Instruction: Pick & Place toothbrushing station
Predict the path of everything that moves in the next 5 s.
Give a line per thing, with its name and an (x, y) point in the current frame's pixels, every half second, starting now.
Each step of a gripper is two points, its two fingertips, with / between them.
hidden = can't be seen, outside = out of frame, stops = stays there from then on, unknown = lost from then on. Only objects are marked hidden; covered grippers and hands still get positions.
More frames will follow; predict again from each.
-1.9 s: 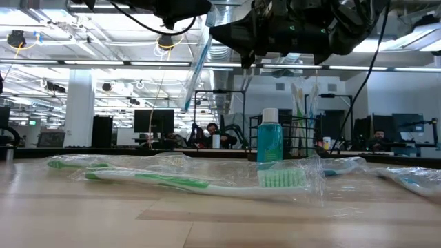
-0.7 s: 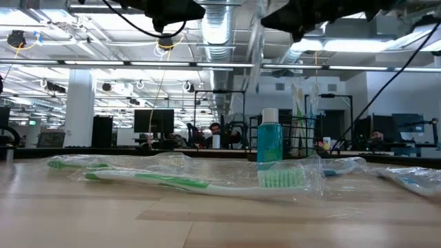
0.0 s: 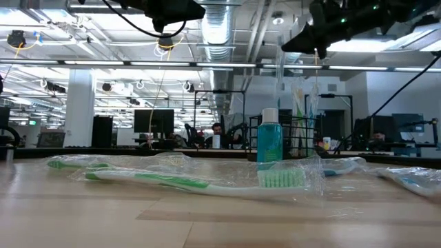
wrapped blue and white toothbrush: (279, 74) (283, 84) (289, 89) (293, 92) (295, 98) (296, 104) (296, 108) (297, 109) (296, 113) (295, 117) (295, 119)
robot's right gripper: (282, 49)/(282, 49) (284, 57)/(284, 57) (288, 63)/(288, 63) (293, 64)/(293, 64) (295, 74)/(295, 74) (297, 82)/(297, 82) (298, 85)/(298, 85) (296, 82)/(298, 85) (293, 70)/(295, 76) (302, 57)/(302, 64) (341, 76)/(335, 83)

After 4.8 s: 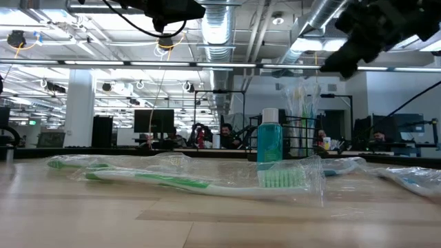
robot's right gripper: (325, 63)/(321, 70) (351, 95)/(344, 101) (366, 126)/(360, 132) (370, 150)/(363, 154) (371, 168)/(364, 172) (368, 166)/(362, 170) (371, 165)/(363, 169) (361, 165)/(358, 166) (358, 167)/(358, 167) (360, 165)/(360, 165) (364, 164)/(356, 168)

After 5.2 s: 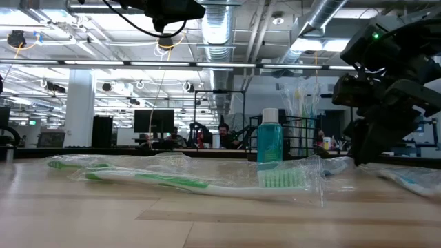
wrapped blue and white toothbrush: (325, 168) (322, 168) (314, 169) (315, 156) (316, 144) (307, 125) (281, 94) (268, 90) (263, 96) (260, 95) (262, 103)
robot's left gripper: (205, 14)/(205, 12) (205, 14)/(205, 12) (205, 14)/(205, 12) (205, 14)/(205, 12) (205, 14)/(205, 12) (205, 14)/(205, 12) (204, 16)/(205, 14) (198, 38)/(198, 36) stops
robot's right gripper: (360, 162)/(350, 166) (351, 170)/(341, 174) (346, 176)/(341, 177) (343, 169)/(343, 169) (320, 130)/(320, 130) (298, 86)/(298, 86) (287, 48)/(287, 48) (282, 44)/(282, 44) (276, 52)/(276, 52) (274, 52)/(274, 52) (275, 62)/(275, 62)

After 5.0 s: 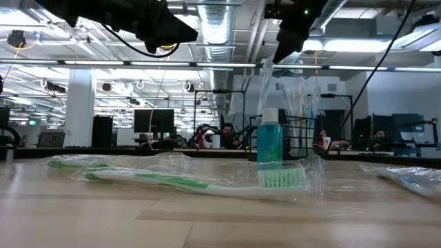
wrapped blue and white toothbrush: (262, 103) (261, 103) (260, 107) (260, 117) (261, 120) (261, 121) (267, 120) (263, 123) stops
robot's right gripper: (275, 62)/(275, 62) (273, 64)/(273, 64) (273, 64)/(273, 64) (263, 80)/(263, 80) (263, 83)/(263, 83) (263, 84)/(263, 84) (269, 81)/(270, 78) (279, 63)/(280, 61) (309, 64)/(306, 63) (344, 83)/(335, 83) (383, 85)/(363, 88)

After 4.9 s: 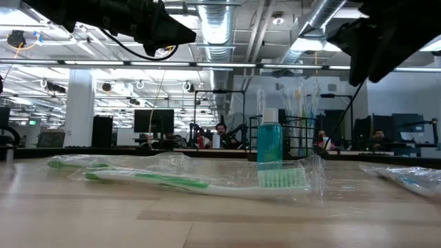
wrapped blue and white toothbrush: (408, 180) (408, 180) (408, 180) (408, 180) (408, 180) (408, 180) (408, 180) (408, 180) (409, 181) (399, 182) (387, 182)
robot's right gripper: (371, 83)/(355, 86) (422, 121)/(391, 122) outside/(417, 136) outside/(421, 143) outside/(430, 157) outside/(404, 157) outside/(403, 161) outside/(393, 162) (432, 185)/(392, 178) (414, 189)/(389, 184) (398, 183)/(396, 183)

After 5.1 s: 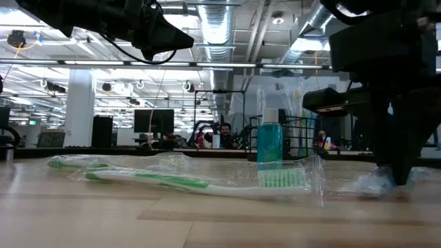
wrapped blue and white toothbrush: (386, 181) (348, 109) (329, 65) (311, 37) (297, 33) (294, 28) (289, 28) (284, 27) (283, 27) stops
robot's left gripper: (194, 44)/(194, 42) (194, 44)/(194, 42) (193, 44)/(194, 43) (193, 44)/(194, 42) (195, 39)/(195, 37) (219, 13)/(220, 10) (253, 12)/(255, 7) (256, 6)/outside (263, 10)/outside (272, 10)/outside (276, 4)/(277, 3)
robot's right gripper: (394, 182)/(393, 182) (357, 113)/(357, 113) (330, 68)/(330, 68) (311, 34)/(311, 34) (298, 29)/(298, 29) (293, 19)/(293, 19) (282, 23)/(282, 23) (282, 18)/(282, 18) (283, 17)/(283, 17) (282, 18)/(282, 18) (282, 21)/(282, 21)

